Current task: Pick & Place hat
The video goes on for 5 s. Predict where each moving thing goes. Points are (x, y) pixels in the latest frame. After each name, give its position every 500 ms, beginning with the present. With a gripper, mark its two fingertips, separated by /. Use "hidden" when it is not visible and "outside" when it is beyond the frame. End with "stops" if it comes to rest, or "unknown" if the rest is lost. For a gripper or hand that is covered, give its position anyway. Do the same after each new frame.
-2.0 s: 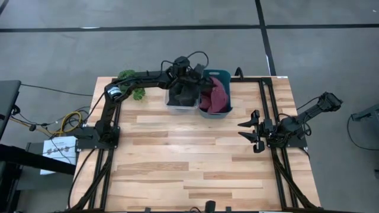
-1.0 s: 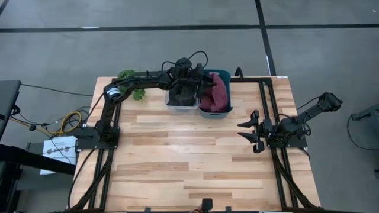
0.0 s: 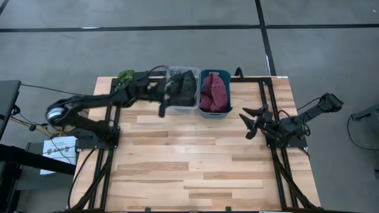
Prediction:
robot's left gripper: (183, 95)/(183, 100) (165, 105)/(165, 110) (163, 106)/(163, 111) (163, 106)/(163, 111) (163, 106)/(163, 111) (163, 107)/(163, 112) (163, 107)/(163, 112) (163, 107)/(163, 112) (173, 105)/(172, 110) (193, 92)/(194, 97) (193, 91)/(193, 95)
robot's right gripper: (240, 114)/(243, 109) (239, 102)/(242, 100) (237, 97)/(237, 97) (229, 90)/(229, 90) (217, 87)/(217, 87) (212, 90)/(212, 90) (211, 95)/(211, 95) (210, 90)/(210, 90) (219, 84)/(219, 84) (222, 87)/(222, 87) (222, 87)/(222, 87)

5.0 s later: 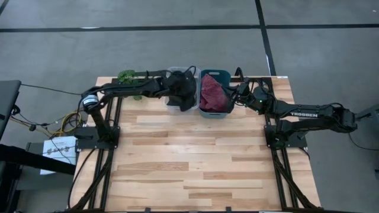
robot's left gripper: (193, 91)/(193, 95) (183, 94)/(185, 98) (182, 91)/(184, 95) (174, 90)/(176, 95) (160, 110)/(161, 114) (155, 119)/(155, 124) (155, 123)/(155, 127) stops
robot's right gripper: (222, 87)/(222, 87) (222, 88)/(222, 88) (222, 88)/(222, 88) (224, 98)/(224, 98) (239, 118)/(239, 118) (241, 122)/(241, 122) (237, 123)/(237, 123) (237, 126)/(237, 126) stops

